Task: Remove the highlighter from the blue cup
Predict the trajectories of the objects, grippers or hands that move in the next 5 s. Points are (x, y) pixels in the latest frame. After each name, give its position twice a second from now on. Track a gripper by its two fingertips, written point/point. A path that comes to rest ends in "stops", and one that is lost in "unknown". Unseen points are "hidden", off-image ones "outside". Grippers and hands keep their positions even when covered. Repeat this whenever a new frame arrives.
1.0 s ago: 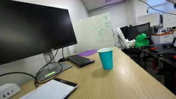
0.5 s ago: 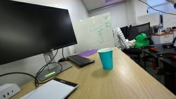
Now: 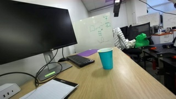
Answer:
yellow highlighter: (105, 59) (105, 59) (105, 59) (105, 59) (105, 60) (105, 60) (103, 60) (103, 59) (102, 56) (100, 48) (100, 40)
blue cup: (106, 59) (106, 59) (106, 59) (106, 59) (107, 59) (106, 58) (105, 58) (104, 58) (105, 59) (105, 60) (106, 66)
gripper: (116, 16)/(116, 12) (108, 34)/(107, 37) (107, 43)/(106, 47) (105, 48)/(104, 51) (105, 51)/(104, 55) (105, 54)/(104, 57) (103, 58)/(102, 59) (102, 57)/(102, 58) (101, 53)/(101, 53) (99, 44)/(98, 45) (101, 41)/(100, 42)

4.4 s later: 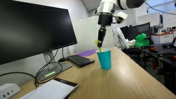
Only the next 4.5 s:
yellow highlighter: (100, 49) (100, 42) (99, 34) (102, 30) (113, 34) (119, 49) (115, 63) (116, 69) (115, 73) (114, 75)
blue cup: (105, 59) (106, 64) (108, 70) (106, 74) (96, 75) (86, 75) (83, 75) stops
gripper: (100, 47)/(99, 47) (98, 40)/(98, 40) (101, 34)/(100, 34) (100, 28)/(98, 27) (111, 31)/(109, 30) (117, 46)/(115, 46) (114, 61)/(111, 61) (114, 66)/(112, 67) (113, 62)/(105, 65) (111, 48)/(99, 50)

